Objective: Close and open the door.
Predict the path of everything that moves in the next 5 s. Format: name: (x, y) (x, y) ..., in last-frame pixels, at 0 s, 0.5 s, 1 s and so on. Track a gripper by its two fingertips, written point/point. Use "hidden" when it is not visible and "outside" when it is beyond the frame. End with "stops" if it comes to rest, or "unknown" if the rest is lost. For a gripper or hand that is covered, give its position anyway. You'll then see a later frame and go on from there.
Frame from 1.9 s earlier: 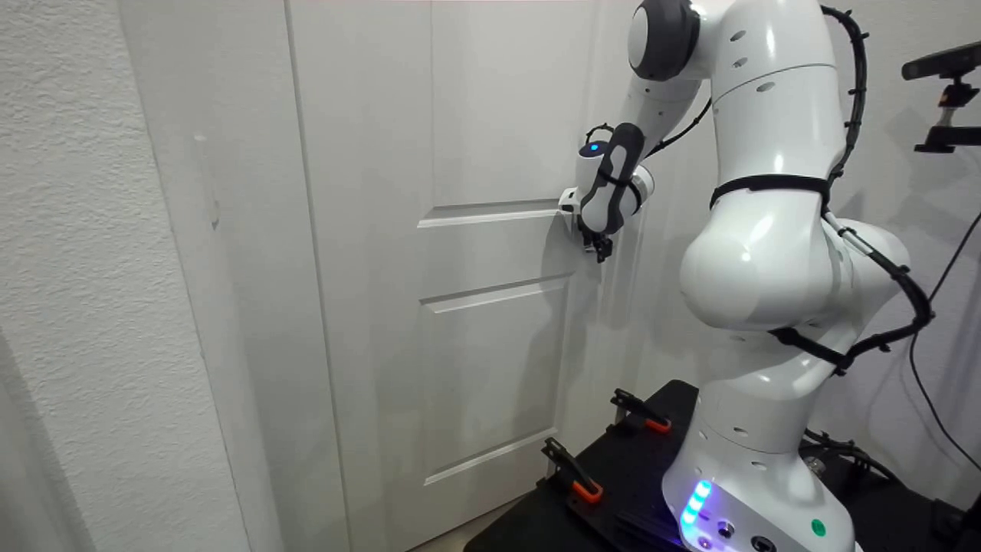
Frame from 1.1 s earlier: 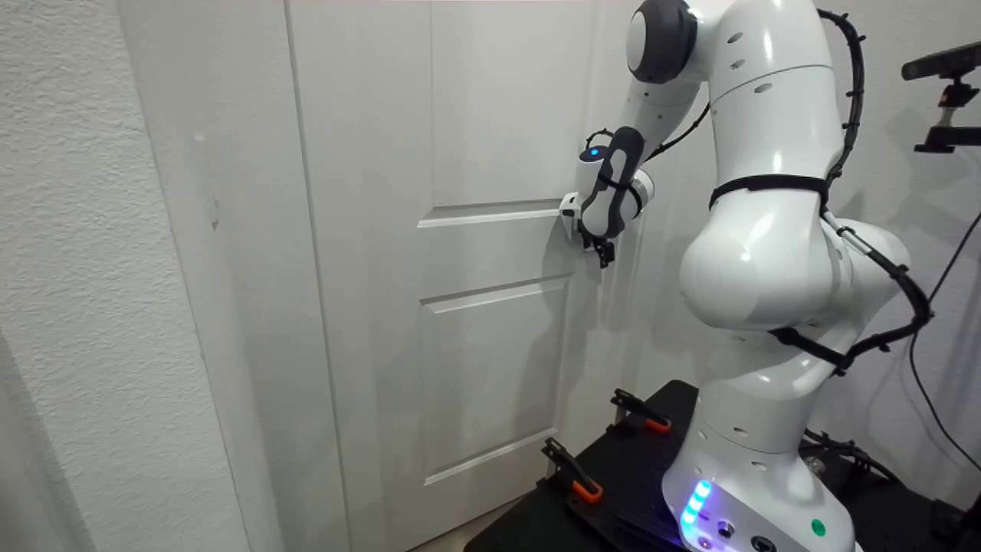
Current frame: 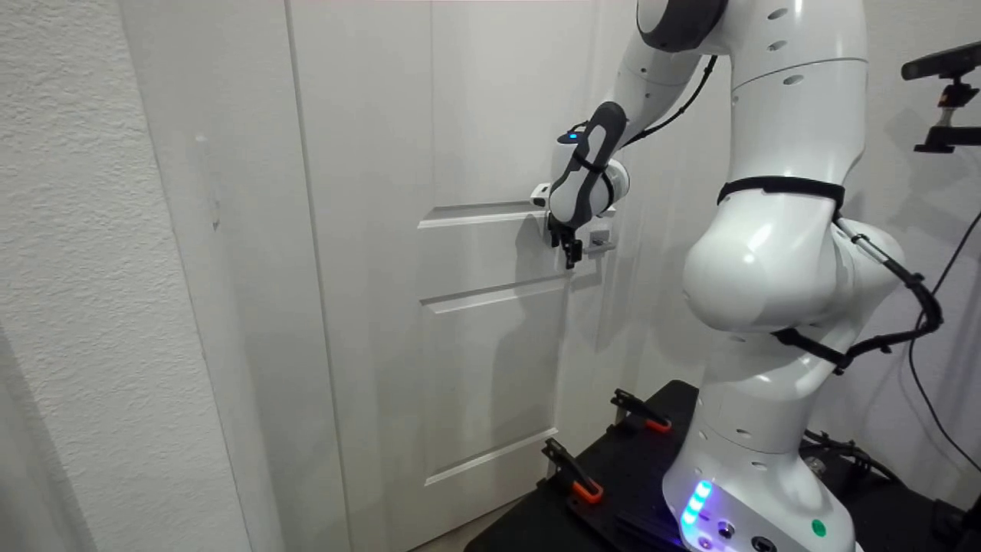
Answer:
gripper: (556, 246)/(570, 266) (544, 243)/(561, 260) (554, 228)/(578, 238) (575, 210)/(604, 217) (591, 200)/(624, 205) (591, 200)/(623, 205) (588, 203)/(618, 211) (593, 218)/(619, 230) (599, 223)/(624, 237) (601, 226)/(624, 243) (604, 235)/(625, 253)

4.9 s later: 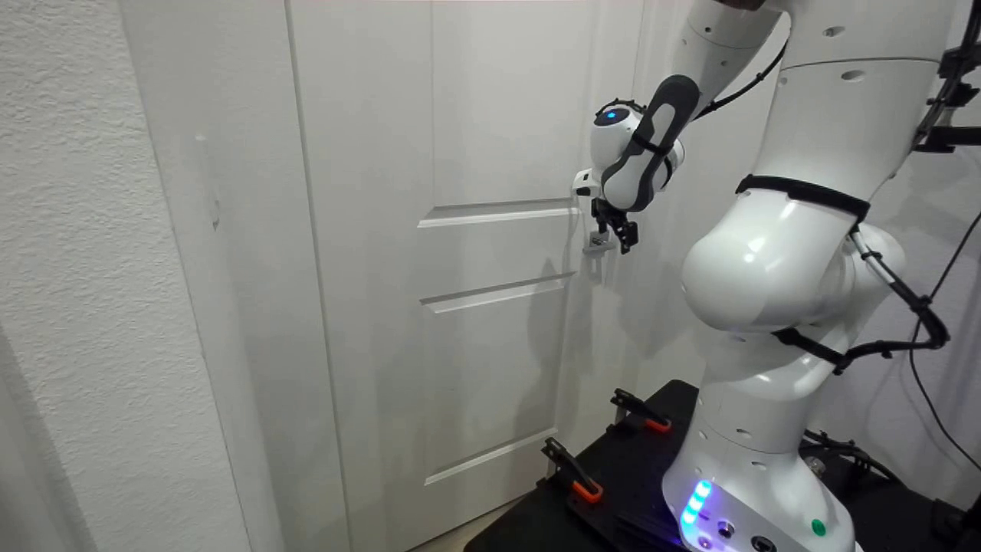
gripper: (603, 232)/(624, 250) (601, 237)/(620, 257) (596, 239)/(614, 260) (593, 242)/(610, 264) (592, 247)/(608, 269) (594, 247)/(610, 269) (597, 249)/(614, 270) (598, 252)/(610, 267) (600, 262)/(602, 265) (602, 268)/(602, 268) (605, 270)/(605, 270)

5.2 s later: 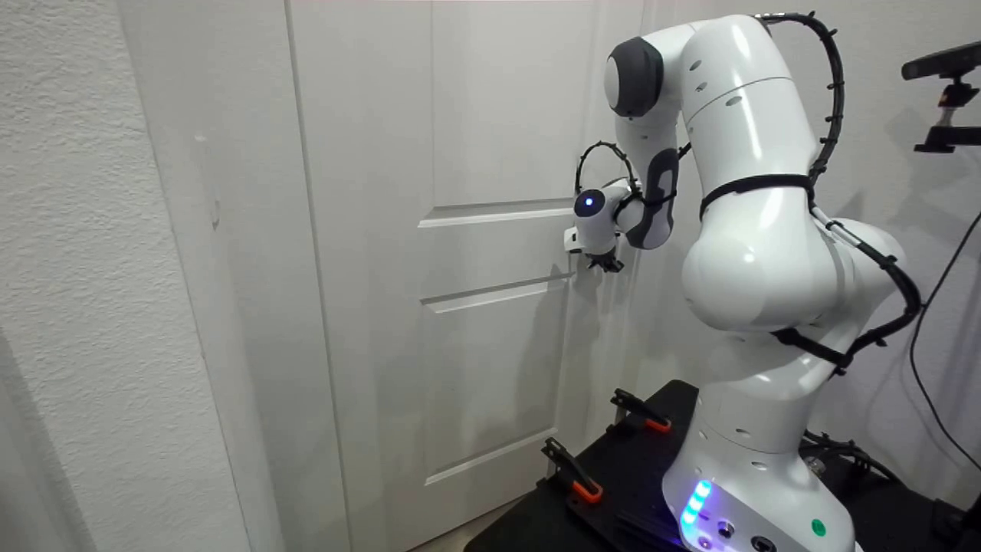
gripper: (606, 269)/(606, 270) (609, 268)/(609, 269) (610, 267)/(610, 267) (609, 266)/(609, 266) (604, 268)/(605, 268) (599, 266)/(600, 266) (594, 263)/(595, 264) (589, 260)/(591, 263) (580, 255)/(593, 268) (571, 250)/(587, 269) (564, 245)/(578, 264)

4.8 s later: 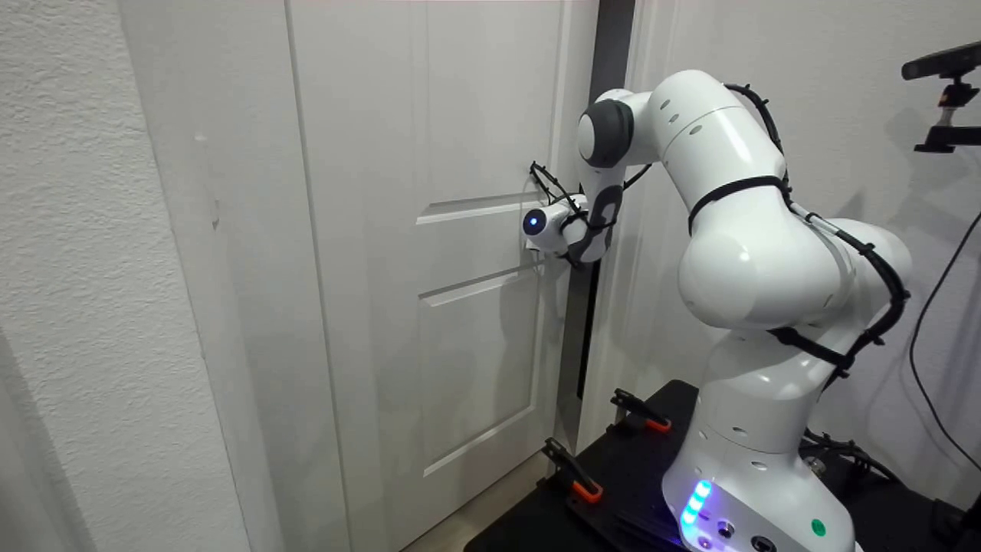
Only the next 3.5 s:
gripper: (567, 247)/(581, 267) (562, 238)/(574, 259) (556, 232)/(566, 253) (554, 221)/(563, 243) (551, 215)/(561, 236) (553, 203)/(565, 221) (561, 189)/(575, 204) (568, 180)/(583, 191)

